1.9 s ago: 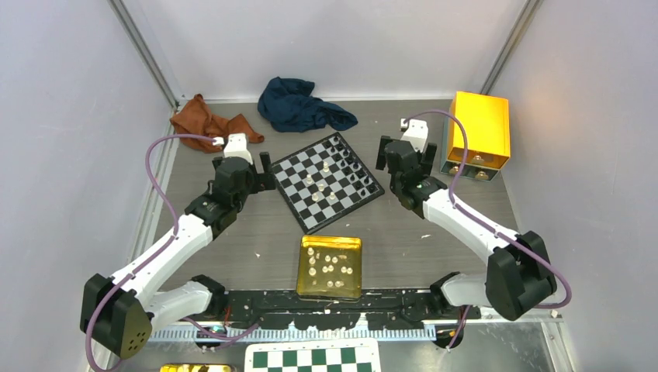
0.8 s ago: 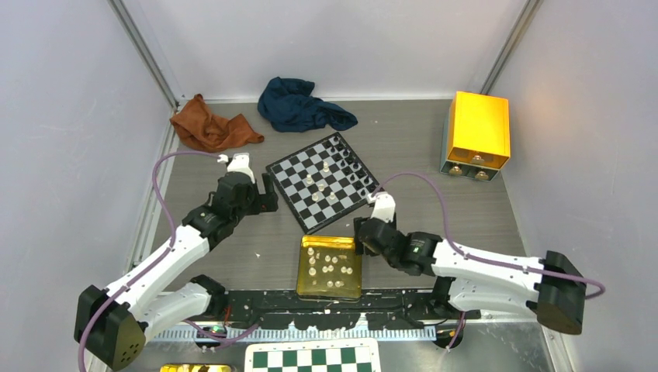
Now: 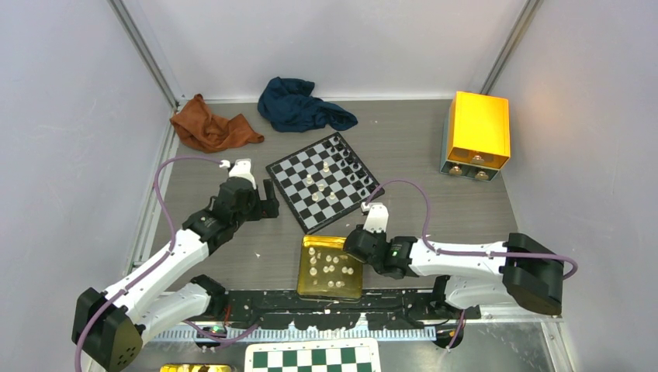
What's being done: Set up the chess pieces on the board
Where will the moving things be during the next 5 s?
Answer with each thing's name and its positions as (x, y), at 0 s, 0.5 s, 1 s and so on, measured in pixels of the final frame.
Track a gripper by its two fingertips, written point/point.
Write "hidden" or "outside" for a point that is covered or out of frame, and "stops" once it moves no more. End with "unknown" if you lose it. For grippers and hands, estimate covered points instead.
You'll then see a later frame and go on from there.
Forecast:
gold tin of white chess pieces: (331, 267) (336, 272) (342, 254) (353, 214) (364, 175) (376, 141) (385, 123) (387, 129) (388, 136) stops
robot's left gripper: (250, 204)/(278, 202) (249, 205)/(277, 203) (246, 200)/(274, 198) (245, 200)/(273, 197) (249, 196)/(278, 193) (252, 194)/(280, 191) (260, 191)/(287, 185) stops
robot's right gripper: (358, 247)/(365, 247) (362, 247)/(364, 247) (357, 238)/(358, 238) (369, 208)/(370, 208) (401, 163)/(403, 164) (414, 124)/(415, 124) (420, 116)/(421, 117) (416, 126)/(417, 127) (420, 136)/(421, 137) (422, 139)/(423, 140) (417, 147)/(418, 148)

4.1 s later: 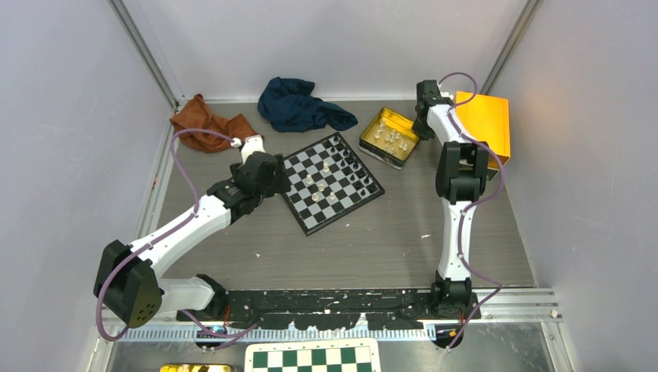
robot's left gripper: (256, 186)/(285, 180) (258, 187)/(287, 181) (257, 187)/(286, 182) (256, 187)/(286, 182) (253, 186)/(280, 176) (268, 181)/(291, 173) (292, 170)/(310, 166) (290, 178)/(314, 176) (286, 163)/(315, 162) (289, 167)/(306, 165) (299, 184)/(310, 186)
robot's right gripper: (421, 138)/(422, 139) (422, 141)/(423, 141) (416, 149)/(418, 150) (412, 146)/(422, 149) (410, 121)/(421, 124) (395, 135)/(405, 136) (398, 135)/(407, 136) (399, 137)/(409, 139) (392, 122)/(421, 127) (394, 112)/(421, 119) (397, 125)/(421, 132)

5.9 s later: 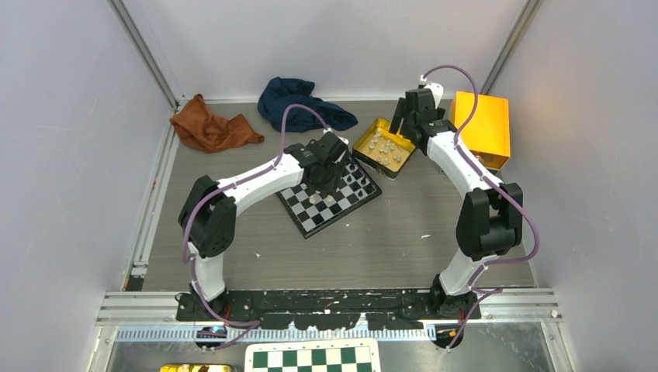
white chess piece: (329, 198) (329, 198) (329, 198) (329, 198) (329, 198) hidden hidden hidden hidden (273, 170) (273, 170)
robot's left gripper: (323, 190)/(333, 193) (327, 193)/(336, 196) (328, 196)/(336, 199) (329, 195)/(336, 197) (330, 195)/(333, 196) (328, 192)/(331, 194) (319, 167)/(322, 169) (273, 161)/(275, 161) (275, 165)/(278, 165) stops

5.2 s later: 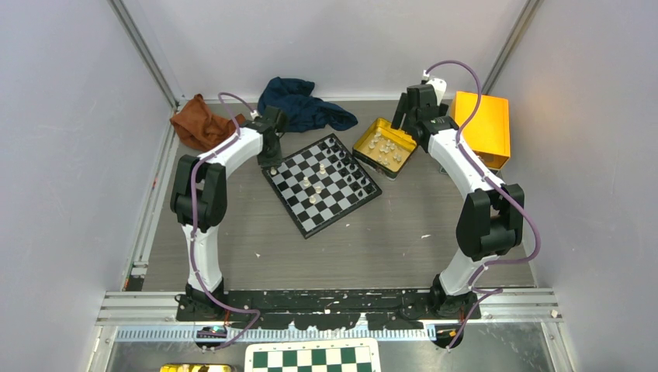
robot's left gripper: (271, 168)/(274, 168) (267, 169)/(278, 167) (266, 157)/(285, 155) (303, 169)/(319, 174) (317, 178)/(329, 184) (319, 184)/(327, 187) stops

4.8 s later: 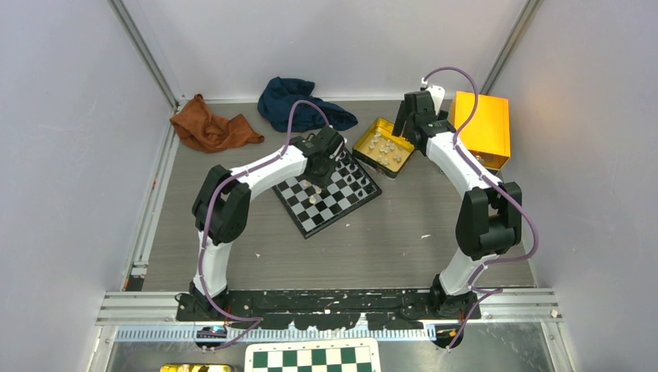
robot's left gripper: (317, 184)/(322, 187) (316, 184)/(323, 188) (316, 185)/(323, 188) (316, 187)/(322, 190) (318, 190)/(320, 191) (318, 190)/(319, 191) (315, 184)/(316, 185) (302, 167)/(304, 167) (278, 173)/(280, 173) (276, 182)/(278, 182) (277, 182)/(279, 182)

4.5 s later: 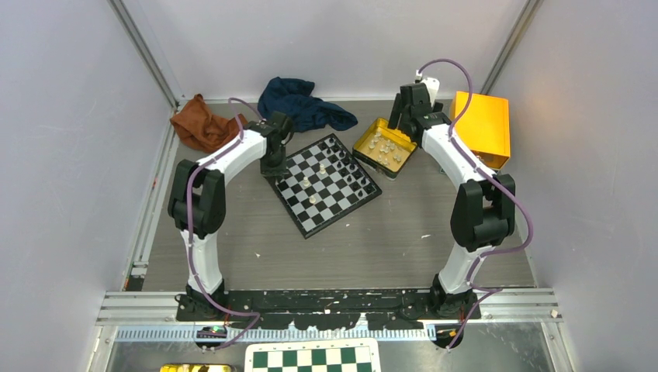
robot's left gripper: (276, 182)/(278, 182) (277, 182)/(279, 182) (277, 182)/(279, 181) (277, 180)/(278, 180) (277, 179)/(278, 179) (273, 182)/(279, 181) (268, 183)/(282, 182) (266, 173)/(295, 173) (283, 172)/(309, 176) (292, 176)/(312, 180) (297, 178)/(310, 181)

